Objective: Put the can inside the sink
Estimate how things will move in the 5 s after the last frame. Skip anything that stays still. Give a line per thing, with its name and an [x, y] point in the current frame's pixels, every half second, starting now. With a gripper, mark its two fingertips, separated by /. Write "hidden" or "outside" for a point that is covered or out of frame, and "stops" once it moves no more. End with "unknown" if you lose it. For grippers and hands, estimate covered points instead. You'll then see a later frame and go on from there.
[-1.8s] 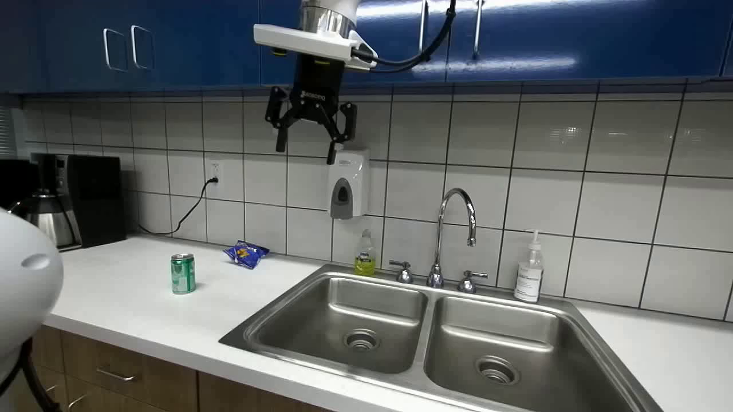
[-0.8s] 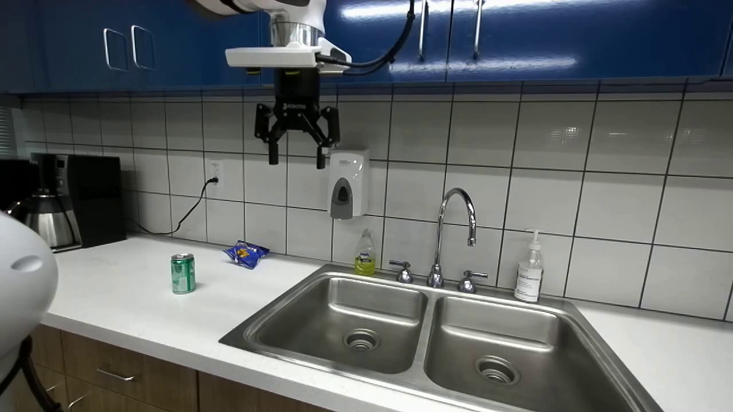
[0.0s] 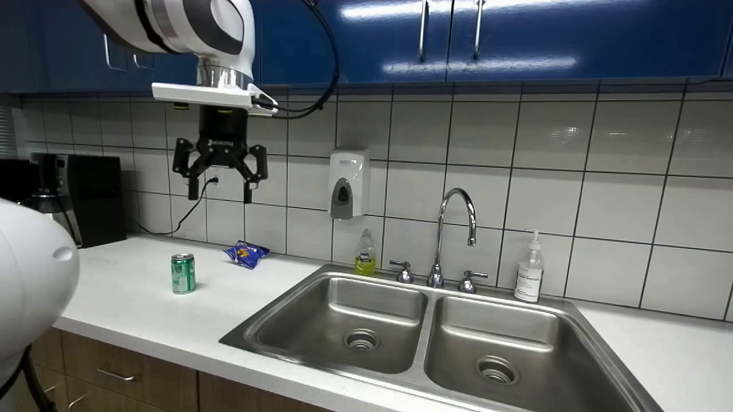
gripper: [248, 203]/[197, 200] [225, 221]/[173, 216] [221, 242]/[172, 238] [208, 248]/[162, 244] [207, 250]/[164, 248] [201, 258]/[161, 257] [184, 261]/[144, 260] [183, 259]/[145, 258] [193, 261]/[157, 262] [204, 259]/[170, 261] [207, 260]/[173, 263]

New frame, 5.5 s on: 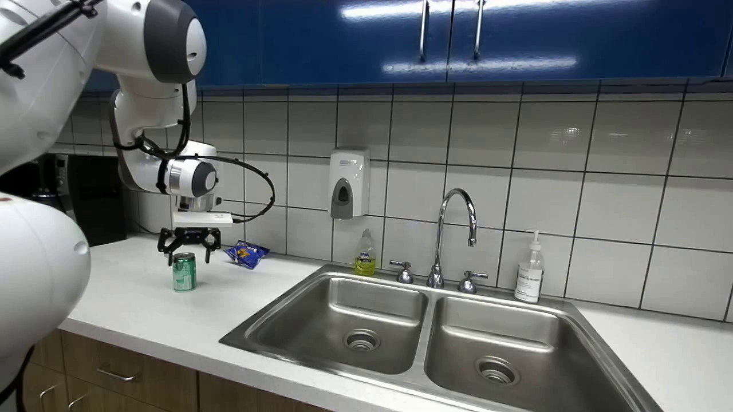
green soda can: [184, 272] [183, 272] [182, 272] [191, 262] [200, 251] [214, 243] [250, 247] [285, 250] [314, 257] [336, 269] [349, 287]
gripper: [205, 261]/[172, 264] [201, 261]/[167, 264] [195, 264]/[171, 266] [195, 264]/[172, 266] [205, 251]/[183, 253] [223, 233]/[201, 234] [262, 232]/[241, 233] [295, 239]/[274, 239] [328, 247]/[307, 247] [353, 260]/[331, 258] [360, 282]/[338, 277]

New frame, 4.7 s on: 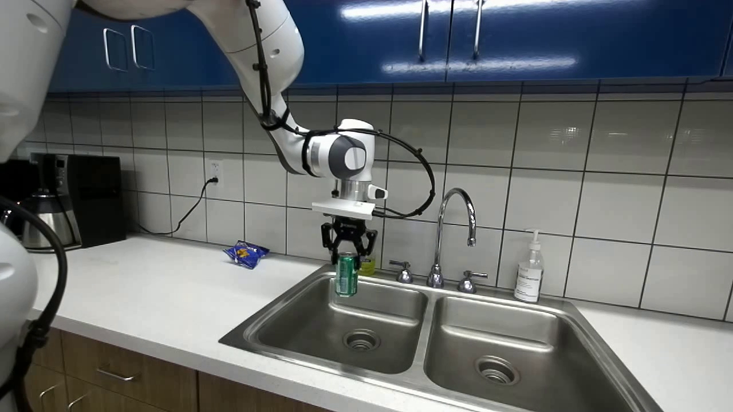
green soda can: [346, 275] [352, 297] [358, 320] [359, 333] [358, 343] stops
gripper: [358, 269]/[336, 266] [363, 291]/[341, 286] [369, 314]/[348, 308] [368, 335]/[347, 328] [370, 338]/[349, 330] [368, 342]/[347, 335] [367, 347]/[346, 339] [367, 347]/[341, 338] [374, 333]/[343, 323] [377, 311]/[345, 303] [370, 304]/[336, 297]

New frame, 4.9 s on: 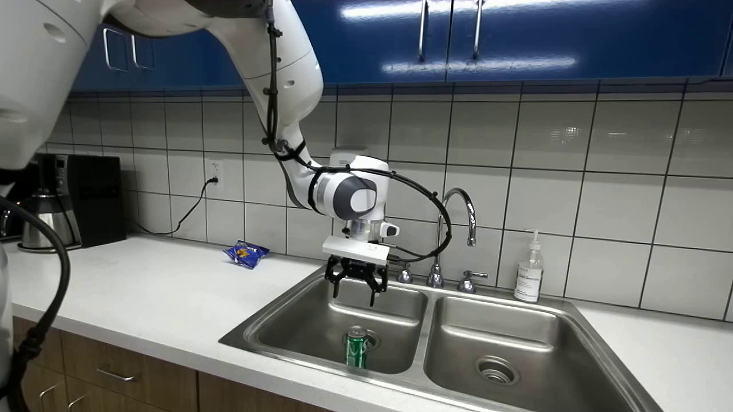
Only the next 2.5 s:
gripper: [371, 305]/[337, 298] [364, 295]/[328, 289] [348, 280]/[310, 274] [330, 270]/[289, 263] [321, 259]/[278, 250] [320, 259]/[277, 250]

